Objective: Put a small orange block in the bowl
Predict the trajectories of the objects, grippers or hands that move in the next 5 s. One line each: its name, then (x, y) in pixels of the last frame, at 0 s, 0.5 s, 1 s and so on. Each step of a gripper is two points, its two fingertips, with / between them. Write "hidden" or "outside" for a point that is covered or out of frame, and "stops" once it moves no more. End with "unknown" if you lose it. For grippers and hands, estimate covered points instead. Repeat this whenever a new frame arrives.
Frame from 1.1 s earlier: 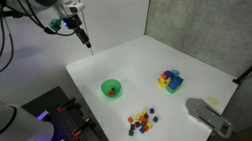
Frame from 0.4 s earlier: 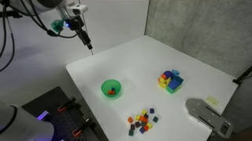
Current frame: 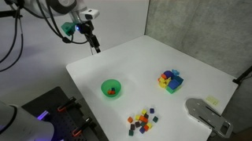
gripper: (98, 52)/(94, 47) (112, 63)/(107, 57) (121, 76)/(115, 68) (131, 87)/(123, 80) (132, 91)/(124, 83) (136, 92)/(128, 84) (135, 102)/(127, 93) (135, 111)/(126, 102) (134, 119)/(126, 109) (133, 123)/(124, 113) (131, 120)/(127, 115)

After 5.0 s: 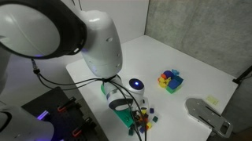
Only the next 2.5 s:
gripper: (131, 120)/(127, 115) (132, 111)/(129, 108) (129, 91)/(126, 89) (117, 78)/(114, 76) (115, 75)/(109, 70) (118, 72)/(110, 65)

